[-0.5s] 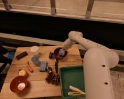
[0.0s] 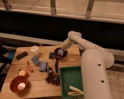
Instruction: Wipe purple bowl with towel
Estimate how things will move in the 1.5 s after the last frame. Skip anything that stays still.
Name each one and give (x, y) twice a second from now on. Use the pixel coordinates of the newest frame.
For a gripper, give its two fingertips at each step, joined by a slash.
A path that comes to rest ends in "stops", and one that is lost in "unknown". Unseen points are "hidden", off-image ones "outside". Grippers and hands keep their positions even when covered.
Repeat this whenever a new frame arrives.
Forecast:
crumpled blue-grey towel: (61, 53) (61, 55) (61, 51) (59, 52)
robot's right gripper: (63, 50)/(64, 50) (63, 53)/(64, 53) (64, 49)/(64, 50) (61, 49)/(62, 49)

